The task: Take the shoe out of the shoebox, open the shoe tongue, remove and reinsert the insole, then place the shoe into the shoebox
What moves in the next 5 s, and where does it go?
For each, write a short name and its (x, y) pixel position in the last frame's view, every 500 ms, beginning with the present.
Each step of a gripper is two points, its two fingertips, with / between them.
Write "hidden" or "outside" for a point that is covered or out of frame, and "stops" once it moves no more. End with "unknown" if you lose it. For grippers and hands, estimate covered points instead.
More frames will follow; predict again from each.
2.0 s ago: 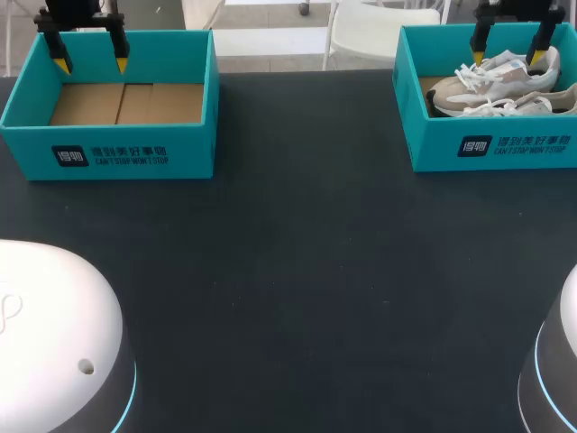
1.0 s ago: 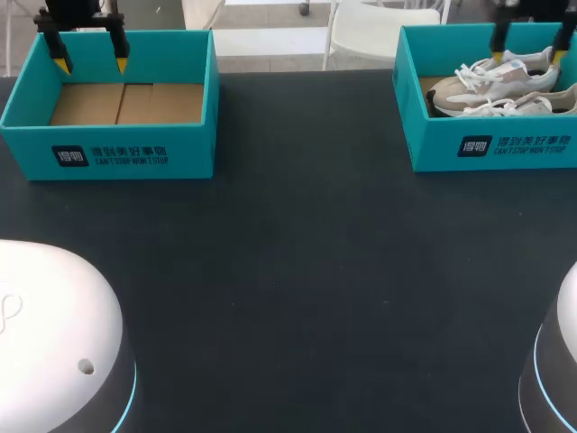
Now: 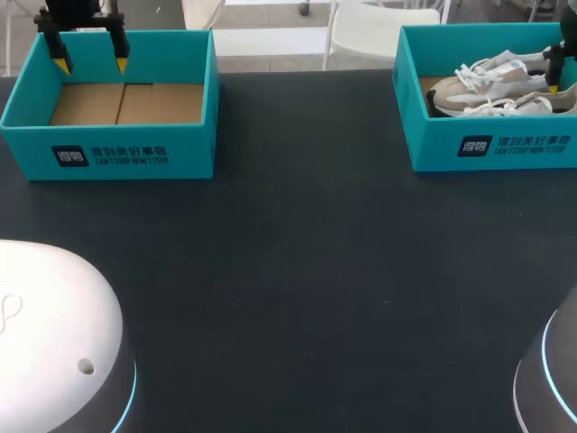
white sneaker: (512, 121) (512, 120) (512, 119) (519, 95) (519, 61) (491, 55) (439, 81) (375, 138) (331, 208) (325, 208) (301, 247)
blue and black insole: hidden hidden hidden hidden hidden hidden hidden hidden (331, 211) (325, 211) (301, 250)
robot's right gripper: (553, 98)/outside (567, 106)/outside outside outside outside outside (528, 58)/(533, 58) (467, 129)/(472, 129) (422, 199)/(427, 199) (416, 198)/(421, 198) (386, 239)/(390, 239)

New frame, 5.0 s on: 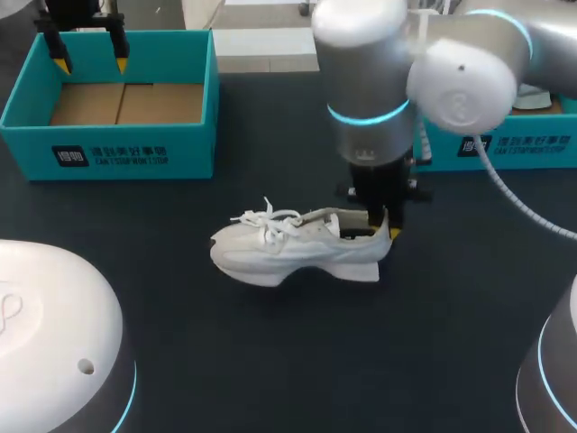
white sneaker: (301, 247) (299, 264) stops
blue and black insole: (301, 250) (299, 266) stops
robot's right gripper: (386, 239)/(390, 239) (378, 254)/(382, 255) (341, 233)/(382, 233) (329, 230)/(380, 213) (346, 224)/(381, 195) (381, 222)/(391, 186) (400, 224)/(406, 189) (435, 243)/(434, 209) (440, 247)/(438, 212) (442, 244)/(441, 208) (434, 265)/(436, 225)

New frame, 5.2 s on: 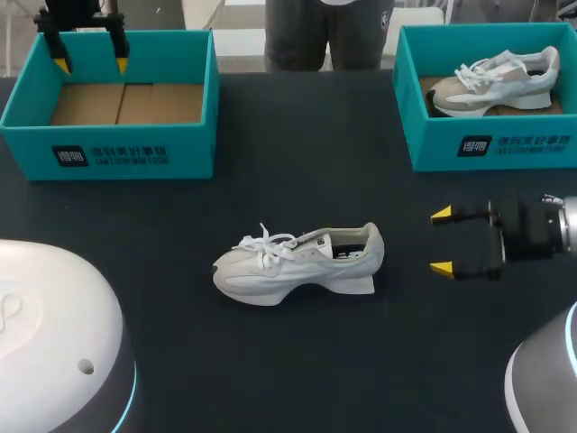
robot's left gripper: (74, 75)/(121, 74) (74, 75)/(121, 74) (74, 75)/(121, 74) (74, 75)/(121, 74) (74, 75)/(121, 74) (74, 75)/(121, 74) (74, 75)/(121, 74) (128, 100)/(175, 96) (169, 144)/(221, 139) (177, 156)/(231, 150) (242, 229)/(295, 224)
robot's right gripper: (431, 269)/(431, 228) (430, 270)/(429, 228) (415, 273)/(415, 233) (380, 277)/(382, 237) (359, 282)/(359, 242) (342, 288)/(342, 250) stops

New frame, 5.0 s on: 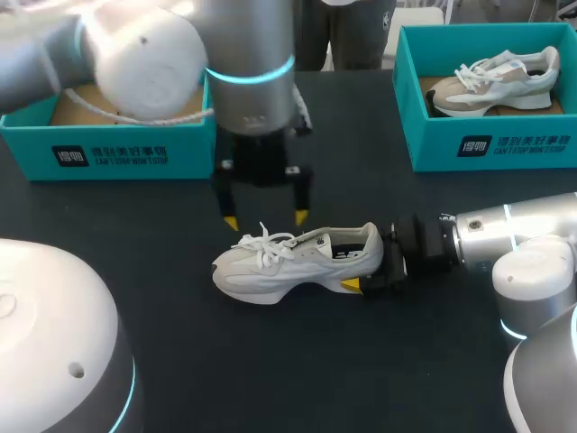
robot's left gripper: (238, 227)/(292, 222) (278, 233)/(329, 234) (300, 237)/(348, 241) (290, 247)/(336, 255) (273, 244)/(318, 253) (284, 241)/(308, 245) (293, 249)/(295, 250) (263, 247)/(265, 247) (232, 268)/(235, 268) (215, 265)/(247, 262) (222, 228)/(276, 229)

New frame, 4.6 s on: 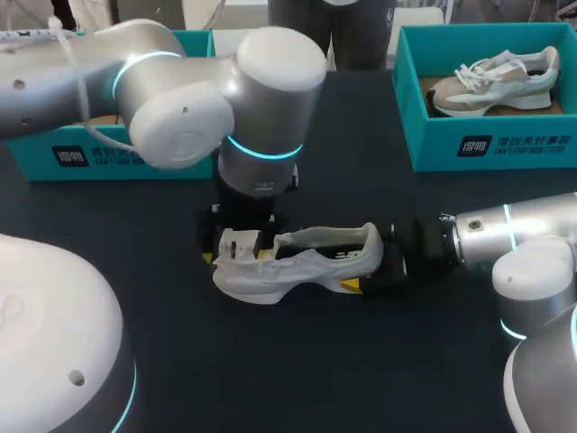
robot's left gripper: (212, 262)/(252, 258) (230, 218)/(283, 223) (260, 199)/(297, 217) (282, 214)/(283, 216) (290, 228)/(291, 229) (308, 240)/(308, 240) (314, 246)/(314, 247) (323, 244)/(323, 244) (338, 256)/(338, 257) (325, 266)/(325, 268) (323, 260)/(324, 281)

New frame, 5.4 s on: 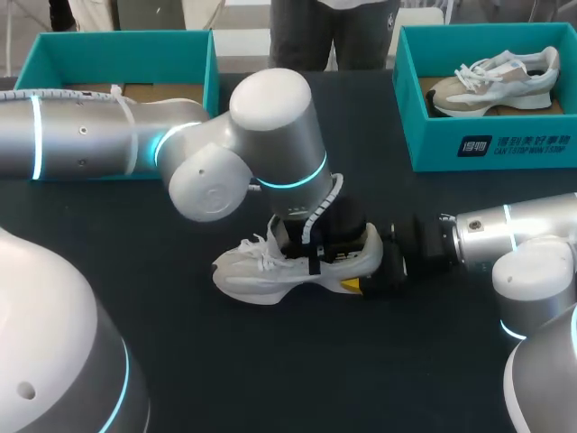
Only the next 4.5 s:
blue and black insole: (299, 266) (299, 262) (300, 252) (306, 240) (318, 238) (331, 237) (331, 237) (347, 207) (363, 177) (373, 159)
robot's left gripper: (323, 269)/(323, 276) (322, 257)/(322, 258) (312, 240)/(312, 242) (311, 229)/(311, 230) (344, 229)/(344, 231) (344, 222)/(345, 245) (353, 226)/(353, 247) (366, 228)/(366, 231) (392, 184)/(393, 187) (388, 137)/(390, 139)

